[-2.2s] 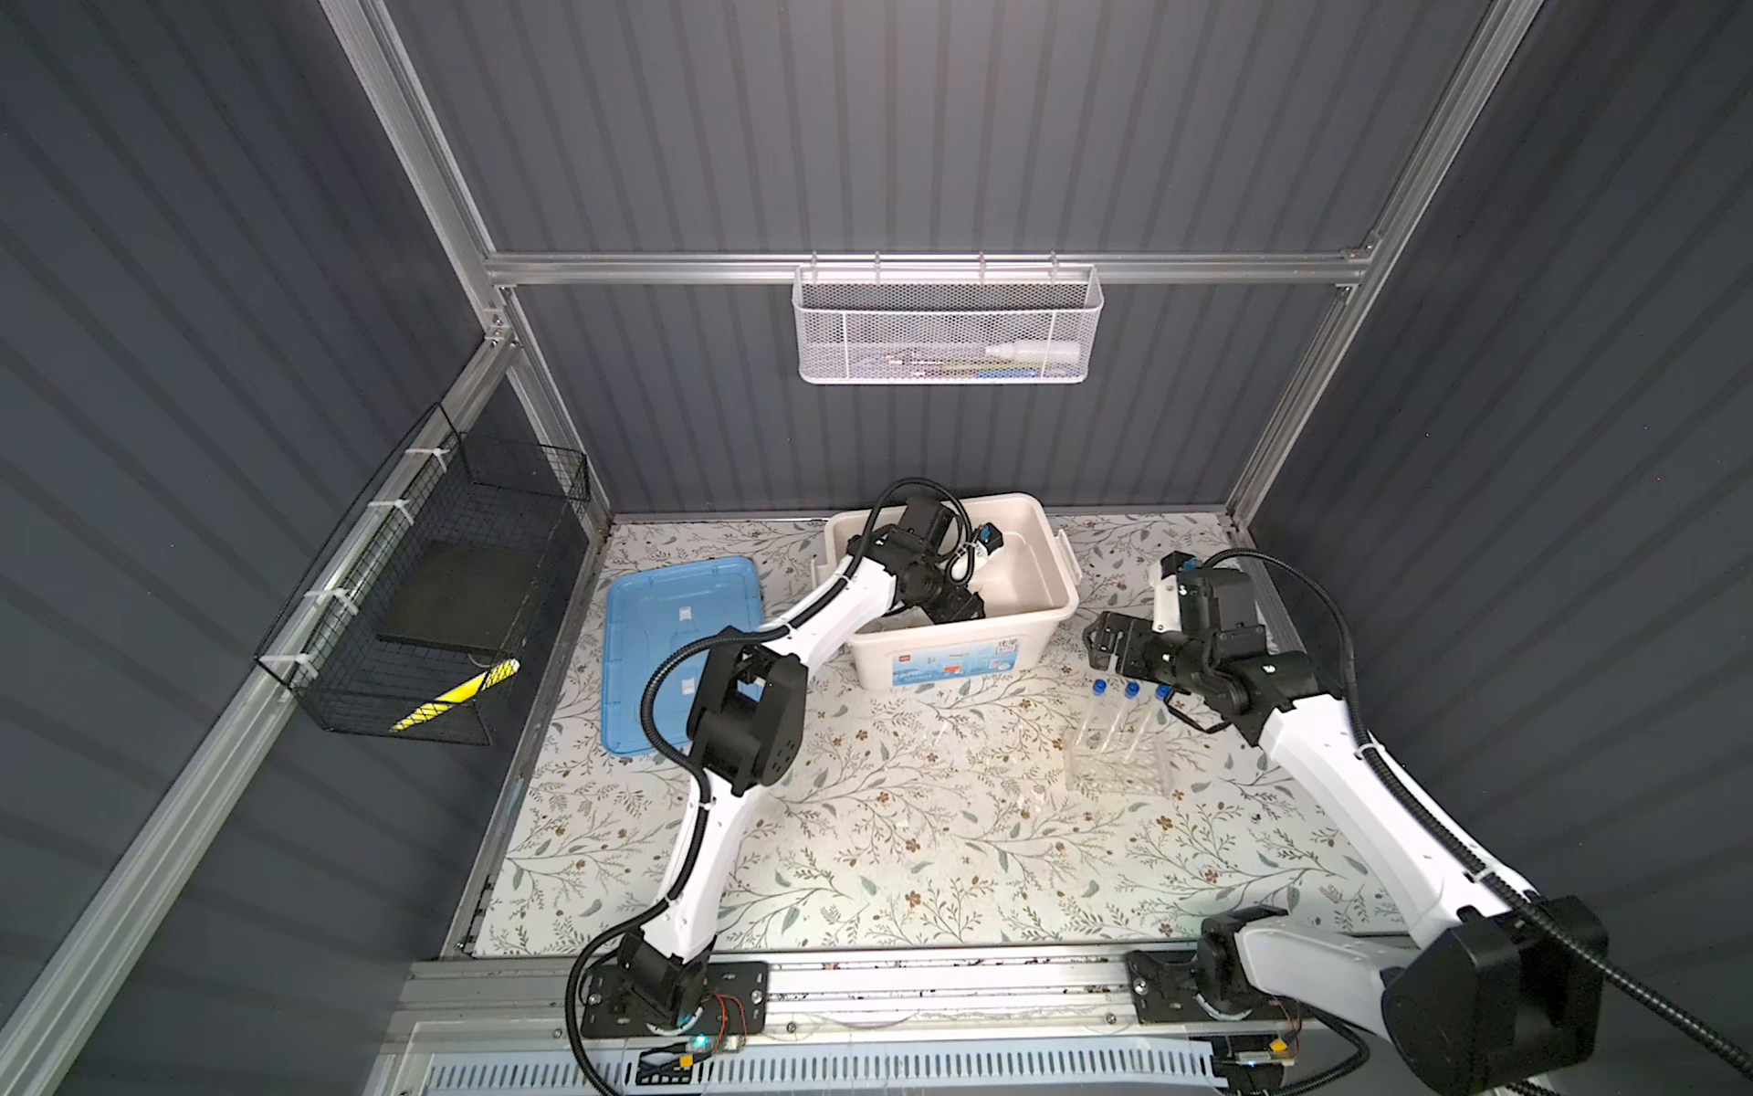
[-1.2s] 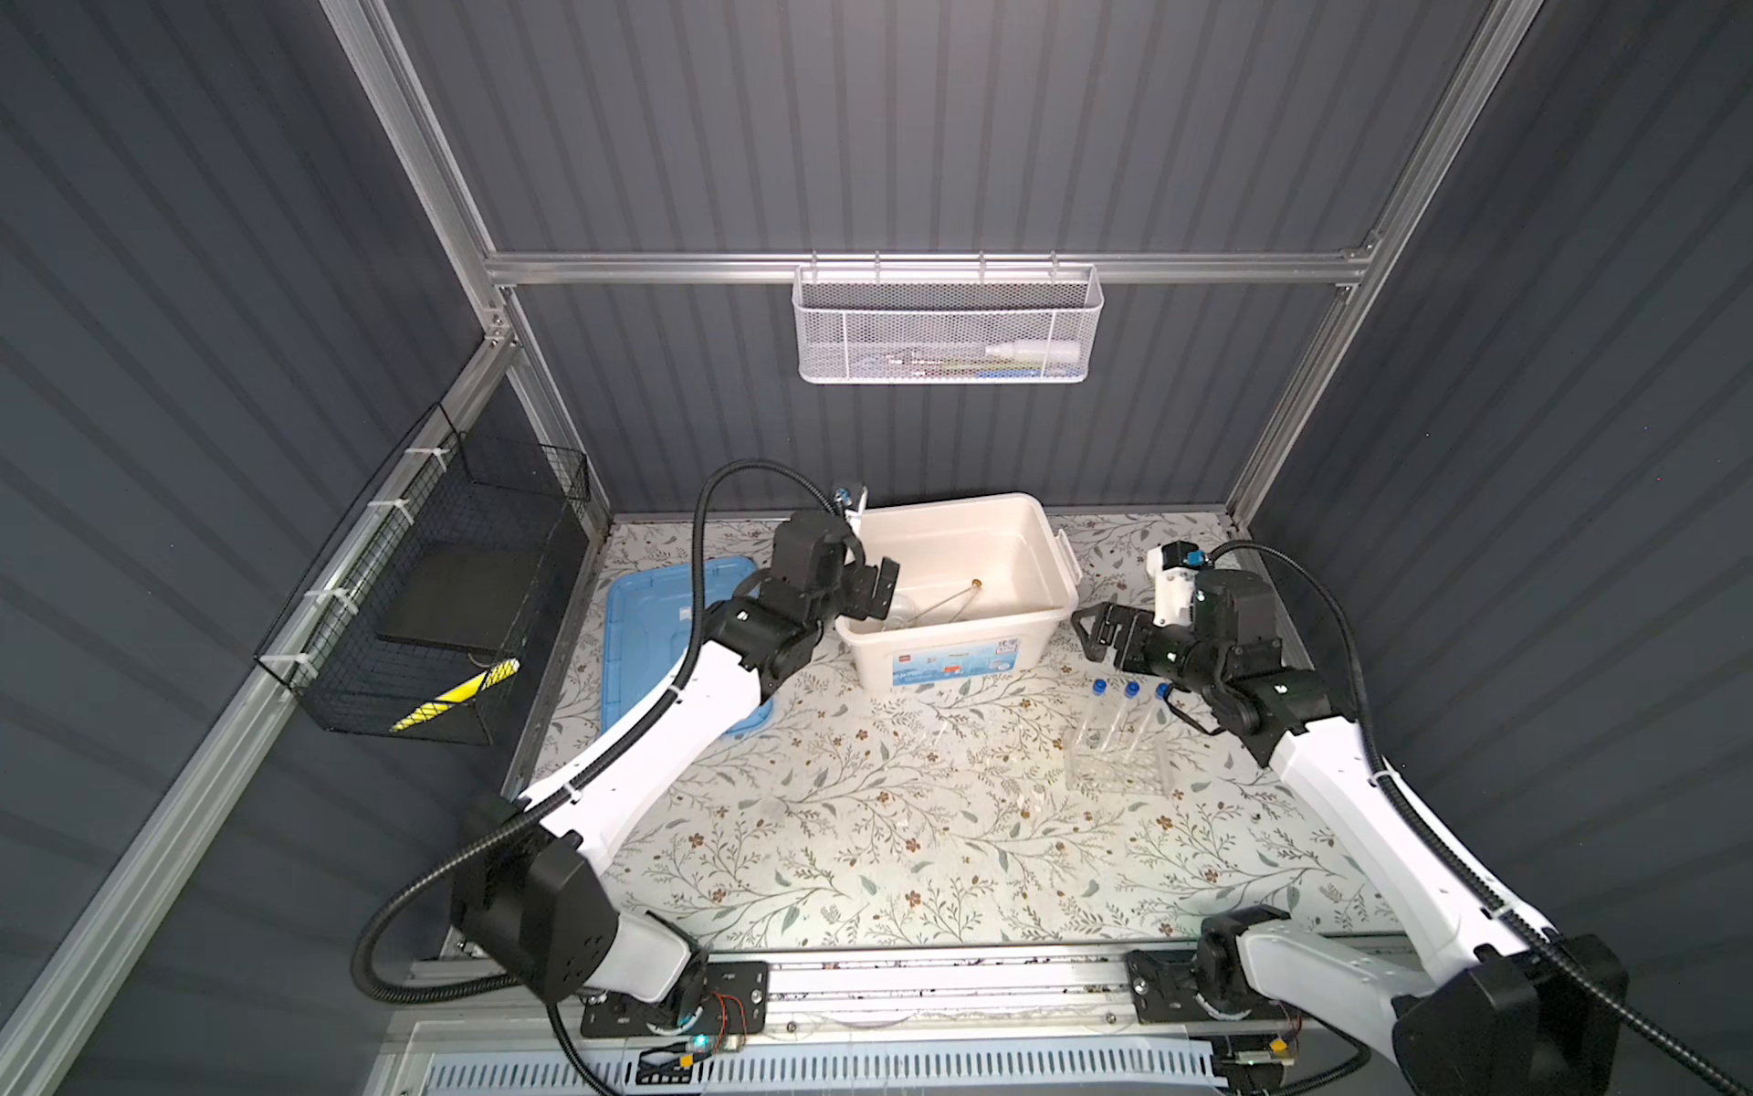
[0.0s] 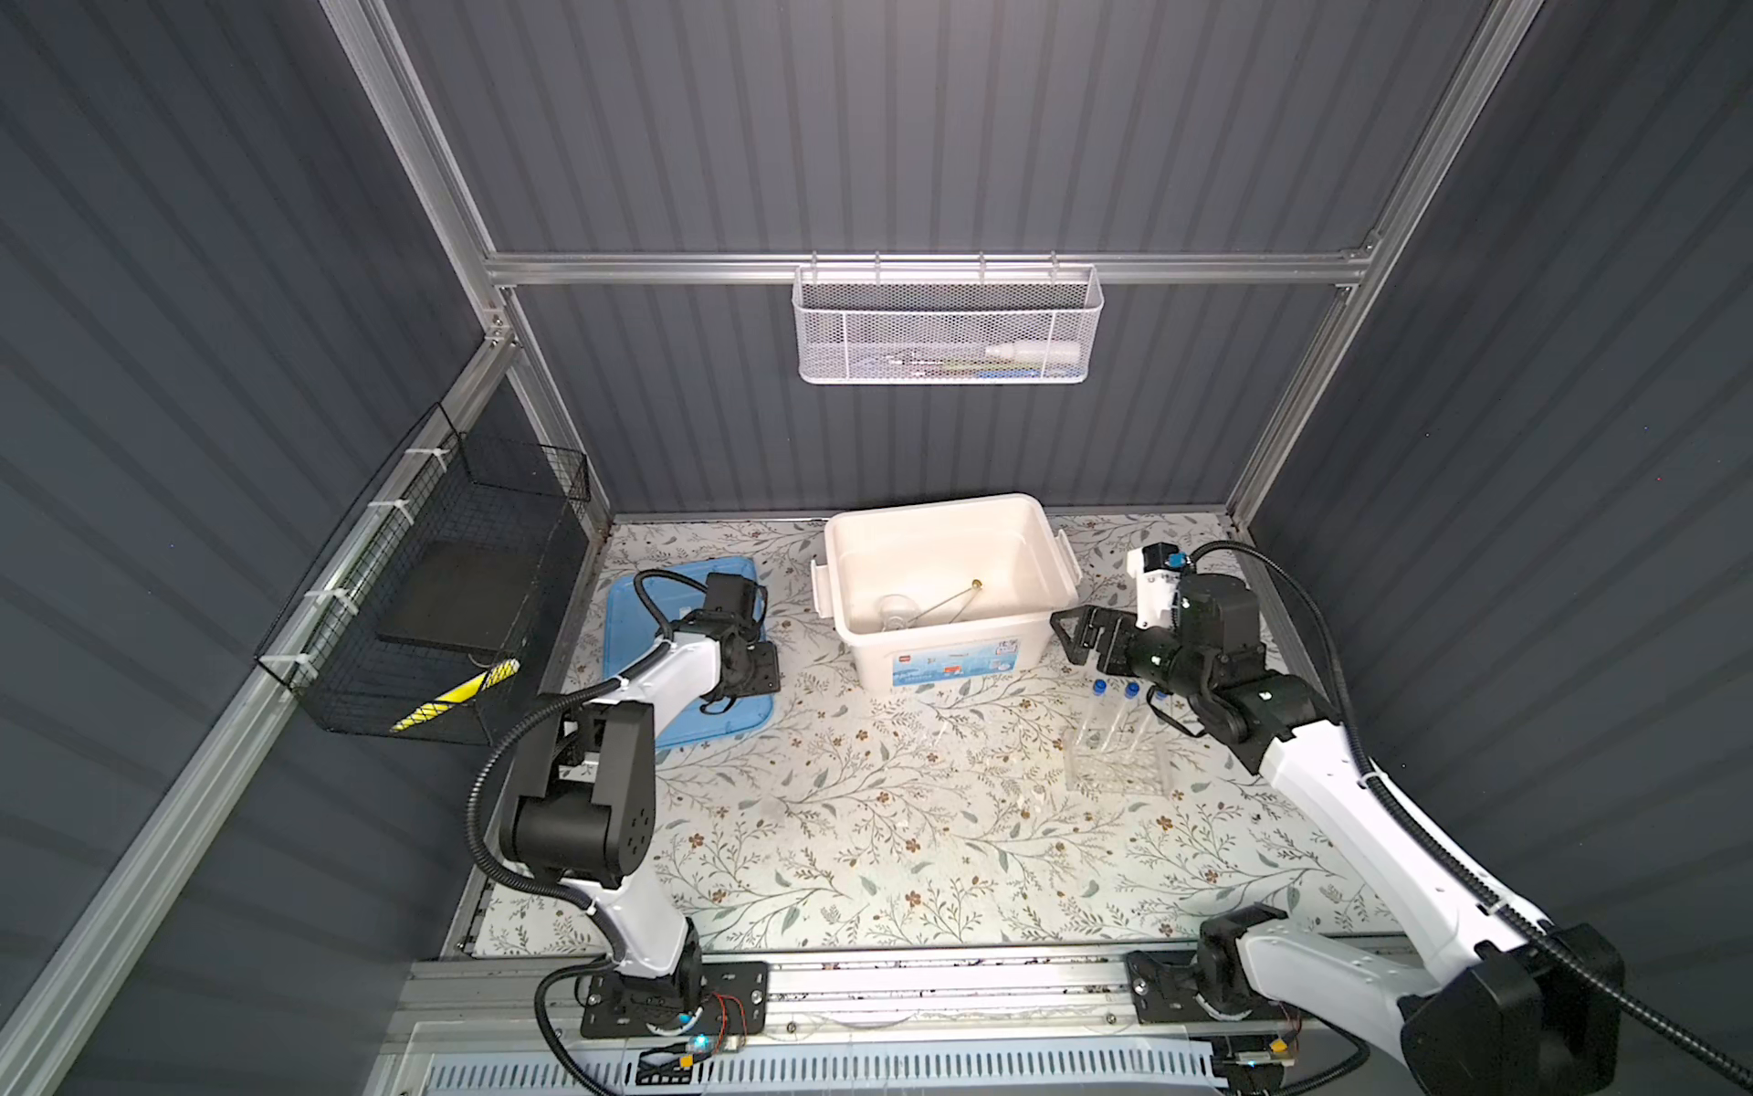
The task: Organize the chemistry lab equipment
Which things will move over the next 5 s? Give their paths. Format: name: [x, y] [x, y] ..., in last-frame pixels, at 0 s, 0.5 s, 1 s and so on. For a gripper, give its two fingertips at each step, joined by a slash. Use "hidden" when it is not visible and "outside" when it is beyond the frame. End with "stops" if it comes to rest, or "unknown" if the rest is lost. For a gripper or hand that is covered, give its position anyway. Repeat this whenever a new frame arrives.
blue plastic lid: [685, 652] [686, 652] [701, 657] [710, 661] [711, 662] [712, 663] [712, 663] [712, 663] [724, 670] [745, 682] [753, 688]
robot's left gripper: [733, 682]/[770, 678] [769, 689]/[791, 686] [801, 700]/[817, 697] [742, 680]/[775, 669] [635, 714]/[671, 695] [624, 730]/[656, 712] [671, 727]/[690, 718] [684, 725]/[707, 714] [755, 729]/[771, 725] [815, 742]/[829, 740] [752, 742]/[783, 731]

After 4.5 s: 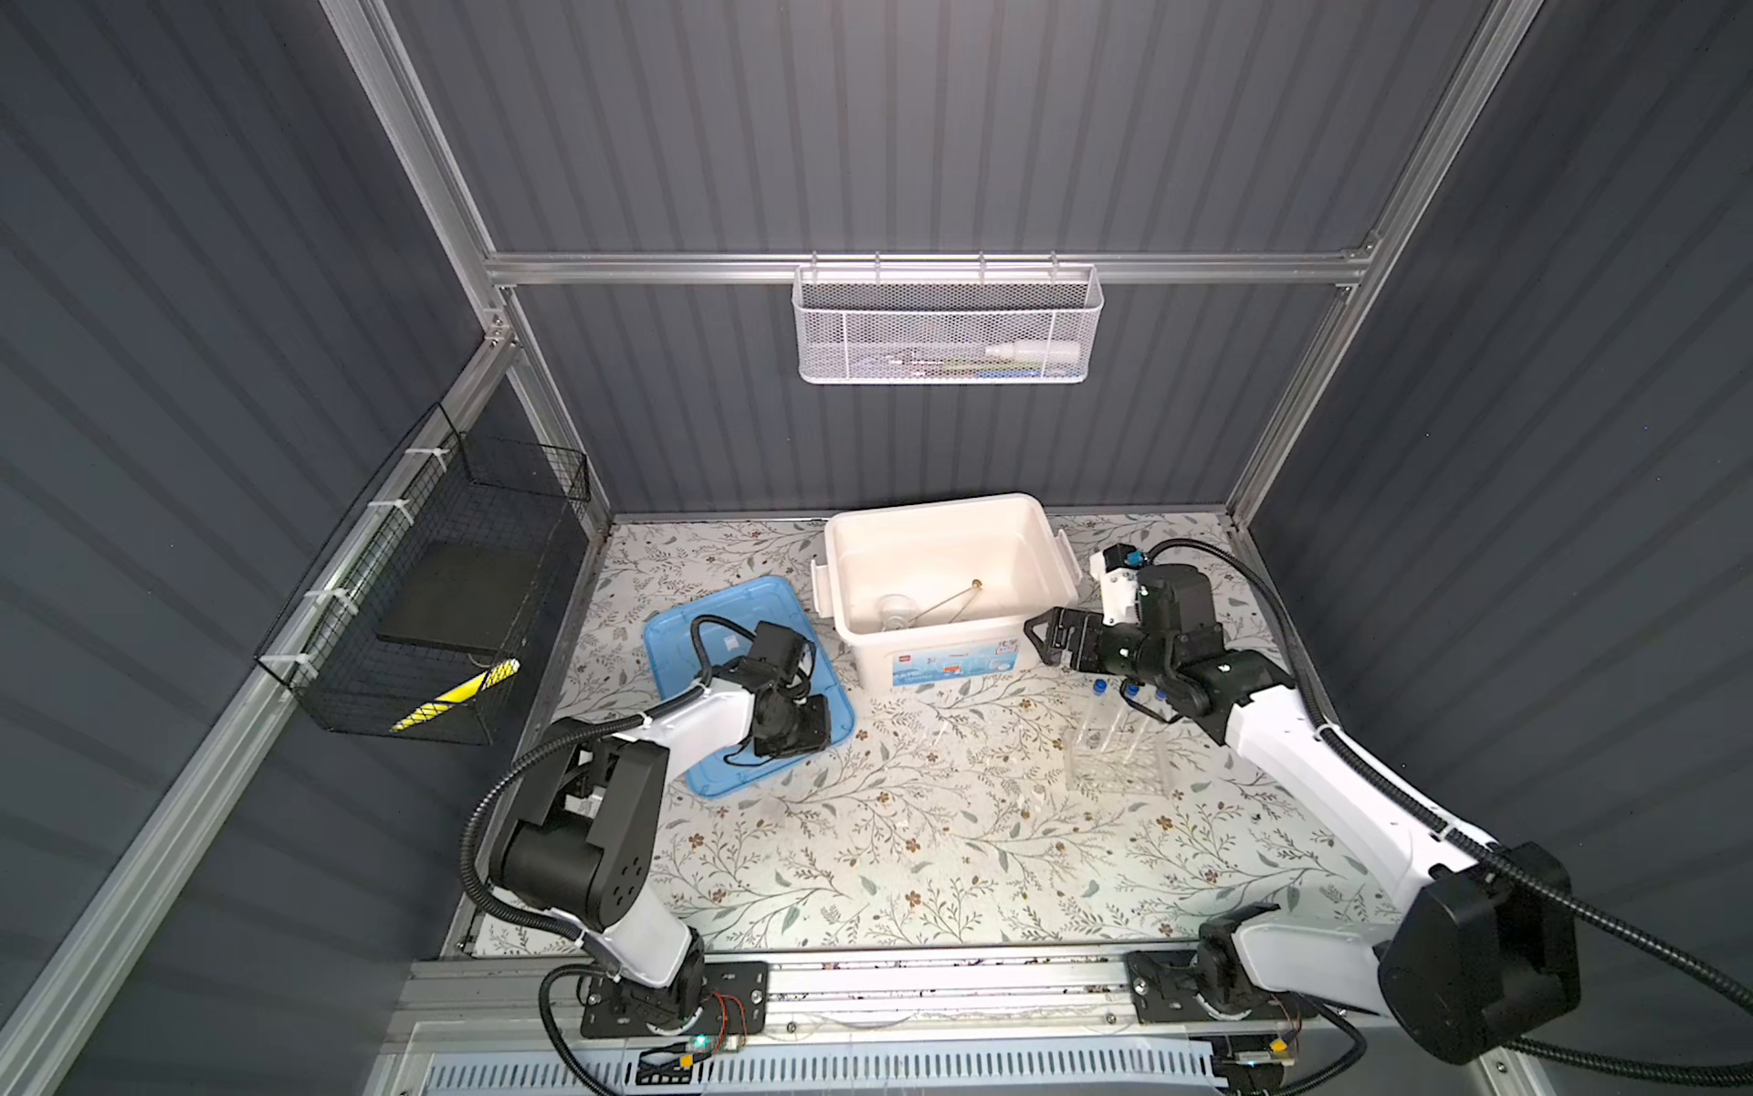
robot's left gripper: [815, 742]/[829, 740] [752, 742]/[783, 731] [648, 744]/[683, 723] [672, 751]/[689, 741] [687, 739]/[687, 739] [683, 731]/[684, 730] [675, 726]/[675, 726] [661, 733]/[662, 732] stops
robot's right gripper: [1027, 626]/[1081, 632] [1027, 627]/[1080, 633] [1026, 628]/[1080, 633] [1022, 631]/[1076, 633] [997, 617]/[1052, 615] [919, 605]/[974, 596] [875, 635]/[928, 620] [848, 666]/[897, 651] [844, 688]/[889, 676] [841, 694]/[884, 683] [829, 698]/[868, 691]

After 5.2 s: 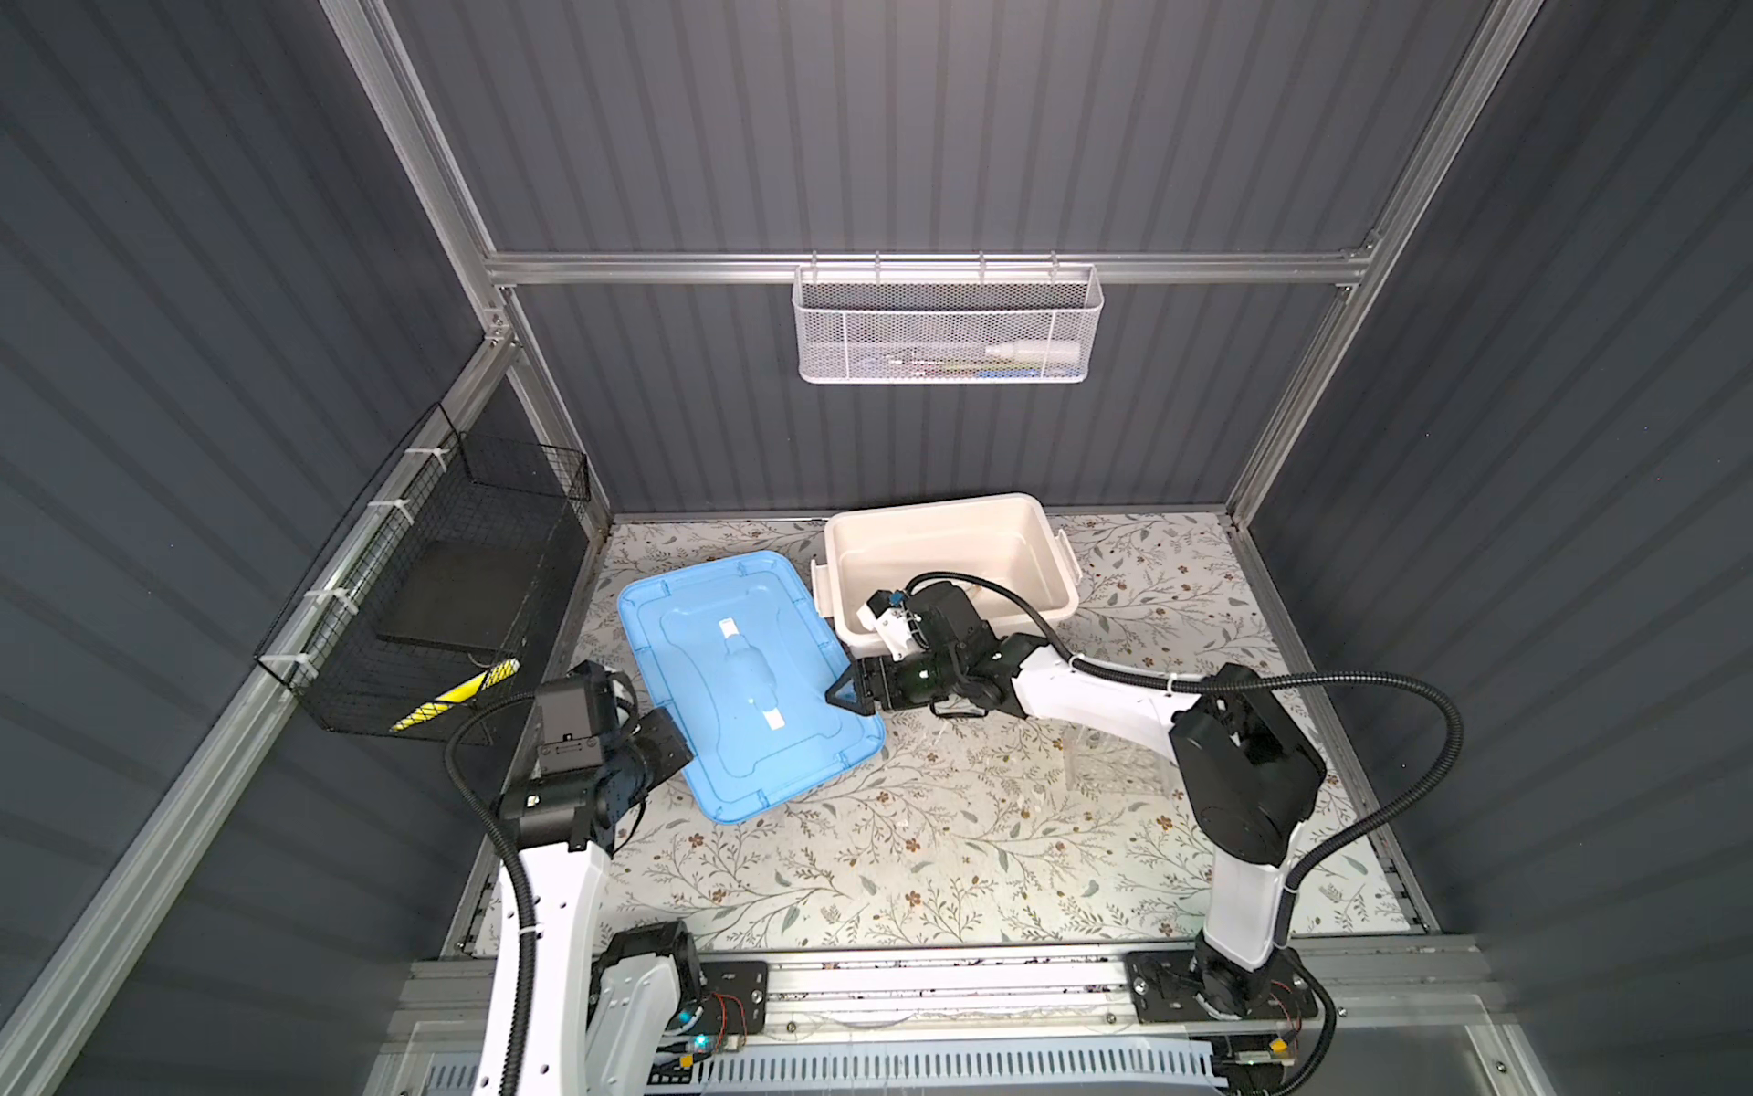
blue plastic lid: [748, 685] [745, 682] [743, 673] [751, 641] [799, 604] [860, 575] [907, 586] [912, 567] [942, 542] [994, 506] [1031, 467]
robot's left gripper: [668, 742]/[668, 741] [667, 745]/[667, 744] [664, 745]/[664, 745] [671, 712]/[671, 712] [724, 670]/[724, 670] [779, 630]/[780, 630] [812, 624]/[813, 624] [825, 608]/[825, 608] [846, 577]/[861, 574] [836, 570]/[883, 562] [819, 558]/[878, 550]
robot's right gripper: [827, 699]/[862, 694] [826, 702]/[855, 699] [824, 700]/[846, 699] [831, 684]/[849, 683] [870, 643]/[885, 645] [918, 624]/[934, 628] [953, 604]/[970, 610] [955, 594]/[964, 597] [983, 571]/[987, 574] [1042, 536]/[1046, 538] [1080, 510]/[1086, 510]

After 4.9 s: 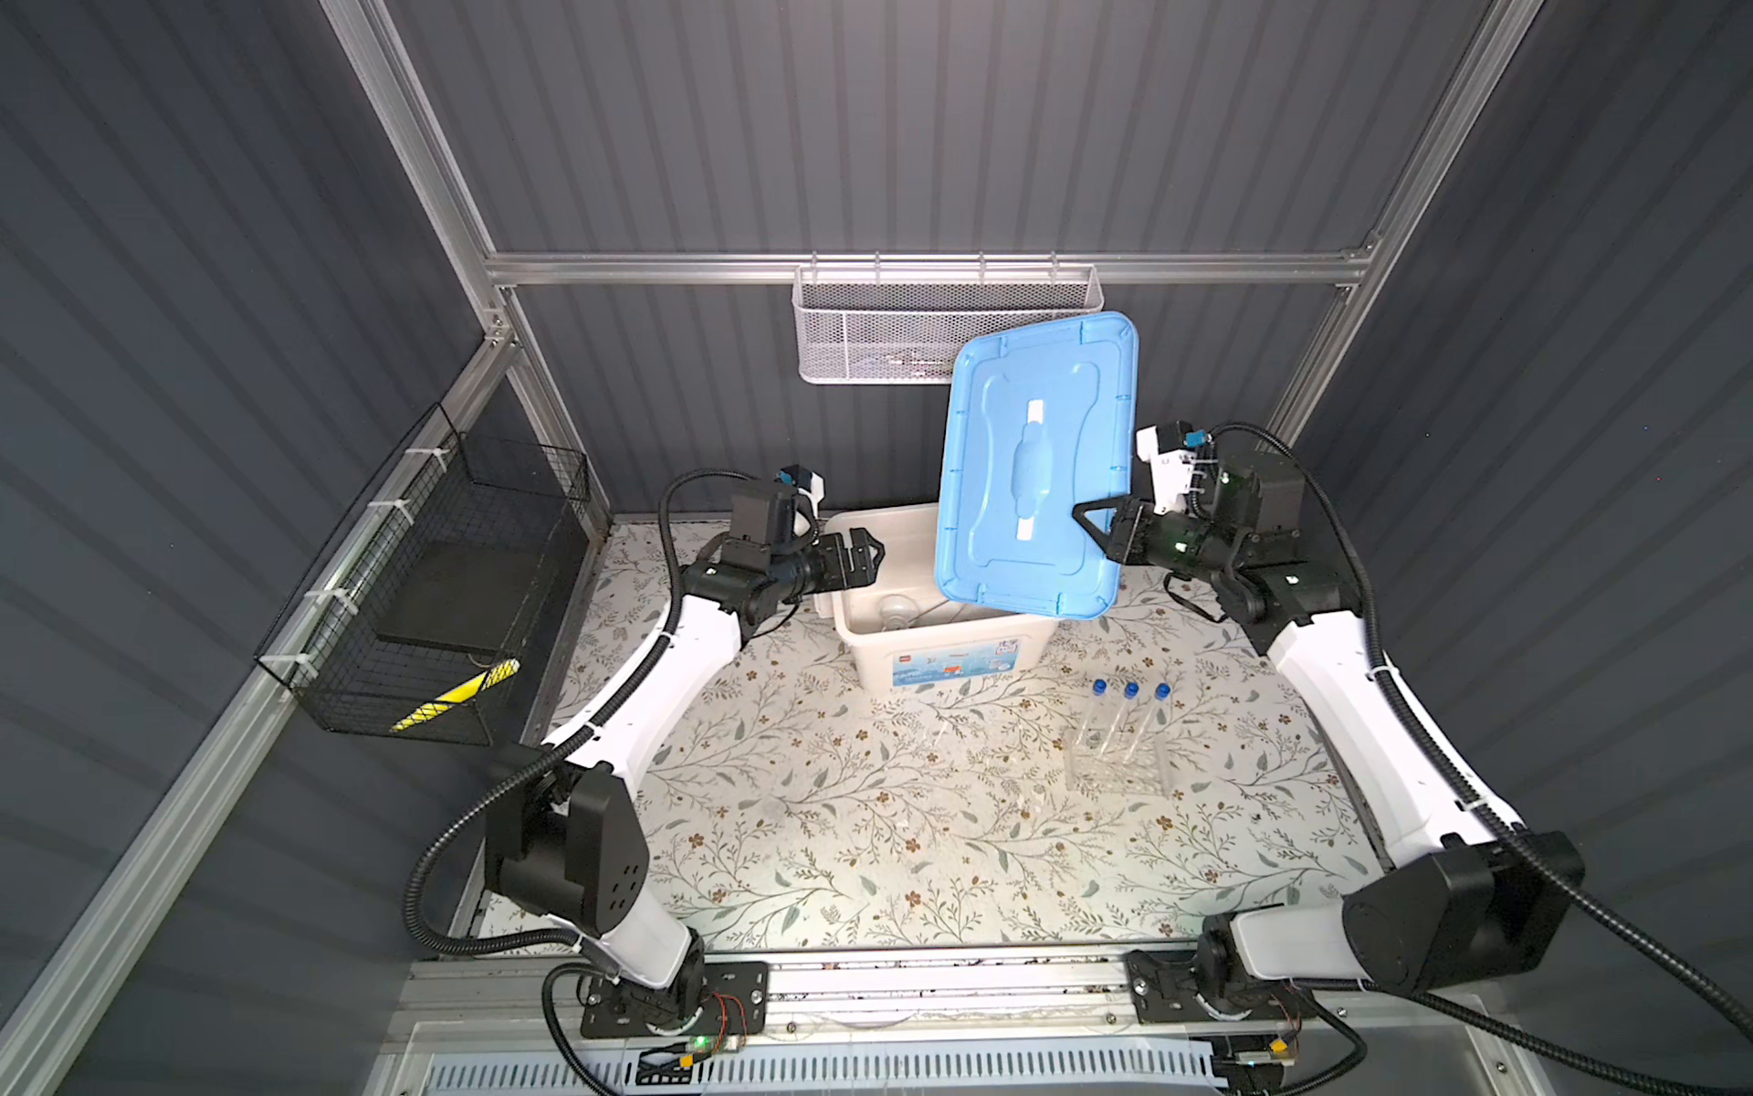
blue plastic lid: [1035, 469] [1013, 459] [986, 452] [965, 487] [953, 516] [948, 529] [950, 540] [950, 545] [948, 551] stops
robot's left gripper: [821, 558]/[880, 550] [811, 543]/[873, 535] [786, 518]/[839, 497] [790, 497]/[829, 467] [805, 490]/[838, 460] [828, 533]/[862, 502] [843, 552]/[867, 530] [852, 574]/[864, 562] stops
robot's right gripper: [1074, 510]/[1080, 510] [1061, 511]/[1069, 508] [1047, 513]/[1055, 507] [1024, 530]/[1030, 523] [1005, 550]/[1008, 542] [994, 553]/[997, 546] [991, 566]/[994, 559] [987, 589]/[990, 577] [983, 612]/[990, 584] [983, 611]/[991, 578] [988, 609]/[1001, 575]

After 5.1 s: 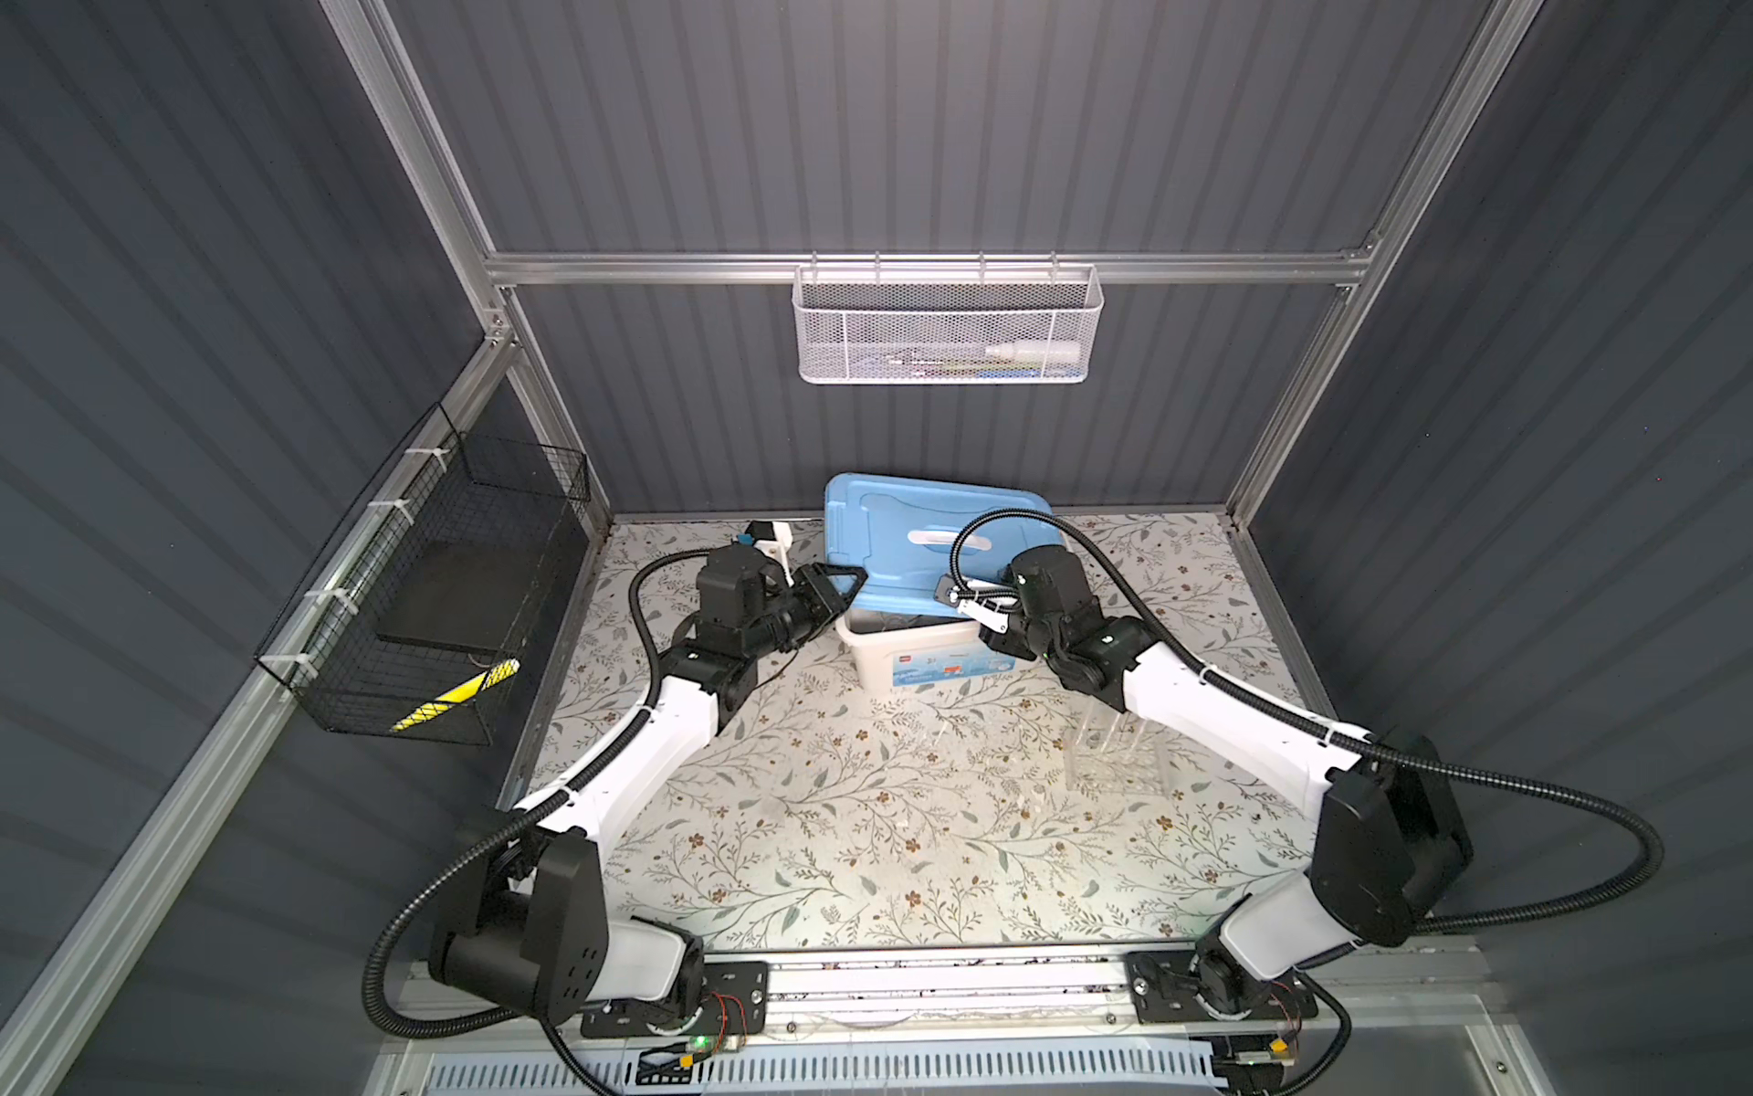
robot's left gripper: [852, 586]/[864, 574] [852, 584]/[863, 572] [856, 583]/[866, 571] [842, 601]/[853, 590] [839, 604]/[850, 592] [835, 611]/[847, 598] [821, 627]/[840, 611] [802, 644]/[833, 623] [806, 645]/[837, 625] [818, 609]/[842, 595] [803, 605]/[846, 583]
robot's right gripper: [988, 611]/[1002, 575] [989, 621]/[1007, 582] [994, 626]/[1016, 585] [990, 627]/[1016, 585] [999, 626]/[1036, 586] [1038, 577]/[1081, 564] [1029, 586]/[1061, 585] [1024, 588]/[1054, 588] [1018, 590]/[1048, 590] [1014, 590]/[1043, 594] [1020, 576]/[1070, 583]

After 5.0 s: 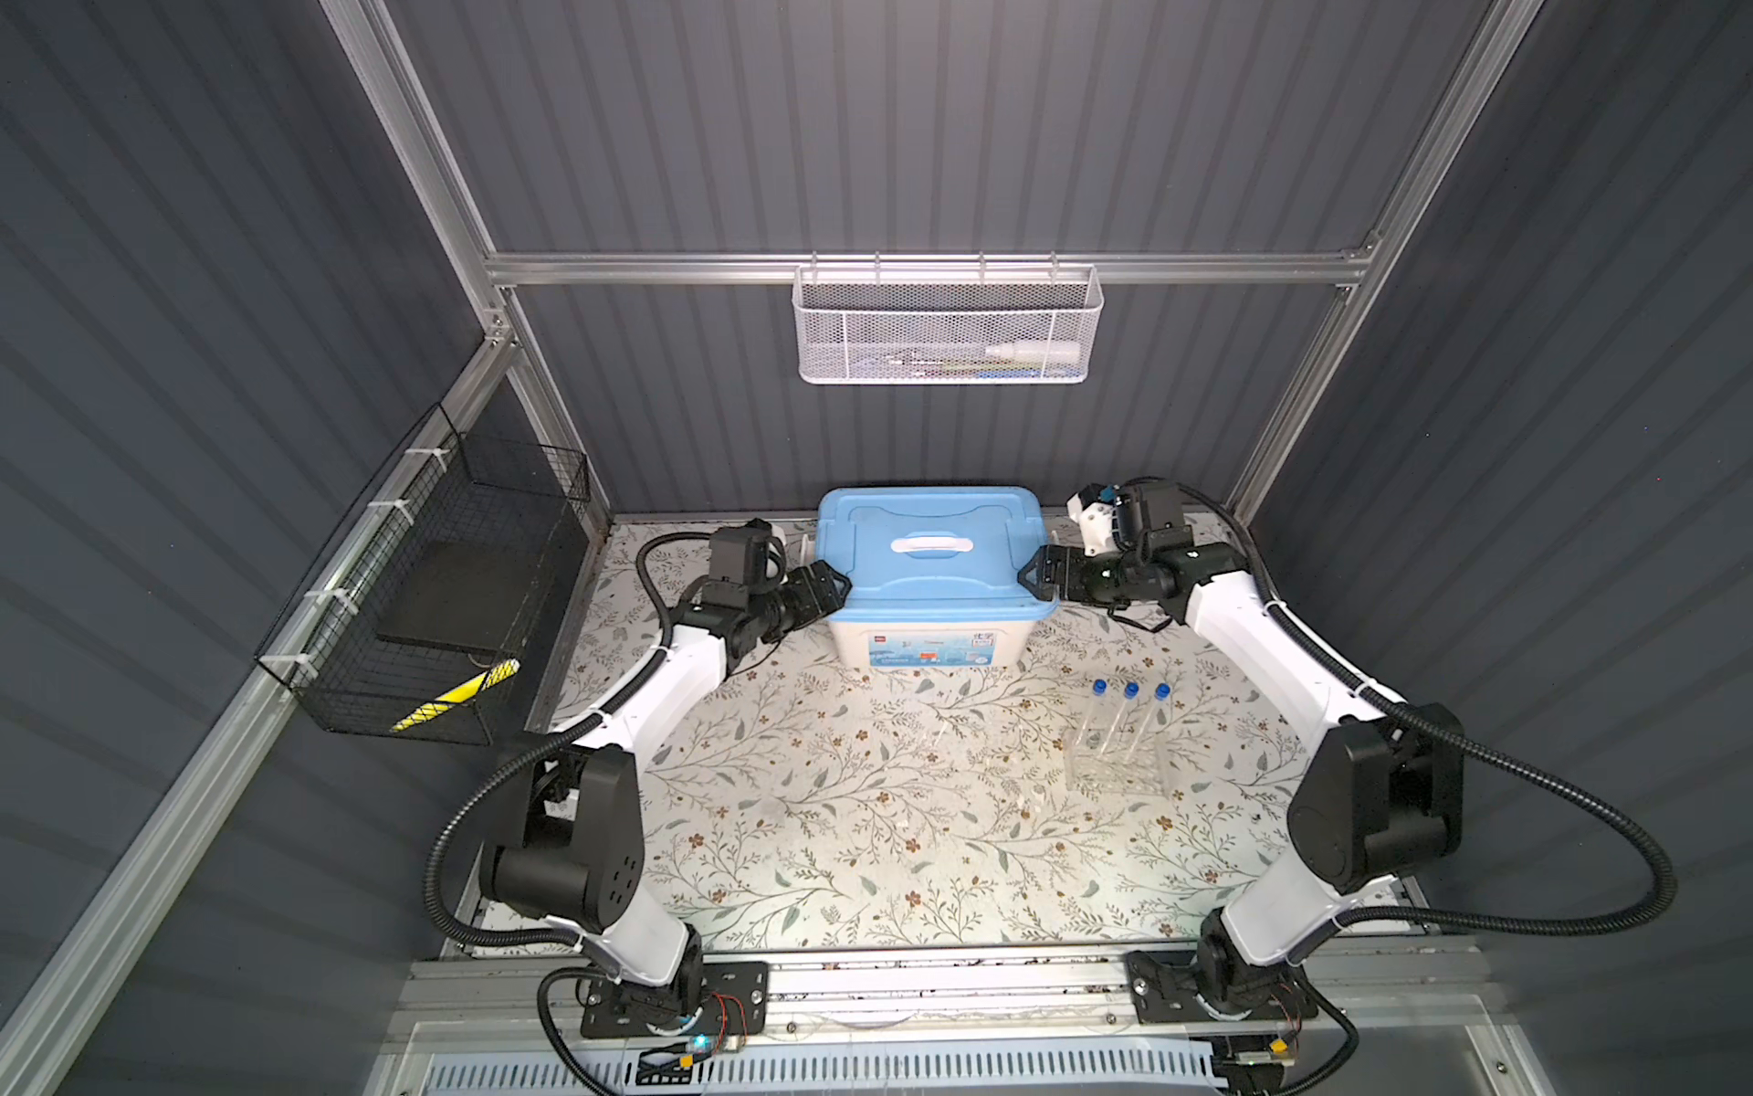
robot's left gripper: [803, 605]/[846, 583] [794, 590]/[839, 566] [809, 586]/[847, 563] [809, 581]/[842, 561] [811, 566]/[848, 549] [816, 566]/[856, 550] [815, 567]/[857, 551] [794, 540]/[846, 523] [706, 580]/[771, 563] [680, 637]/[746, 627] [683, 657]/[749, 651]
robot's right gripper: [1020, 576]/[1070, 583] [1035, 555]/[1083, 568] [1027, 551]/[1063, 571] [1026, 556]/[1055, 573] [1022, 556]/[1055, 572] [1019, 545]/[1054, 560] [1015, 541]/[1053, 556] [1042, 524]/[1089, 538] [1154, 572]/[1218, 587] [1161, 629]/[1227, 641] [1158, 645]/[1224, 655]

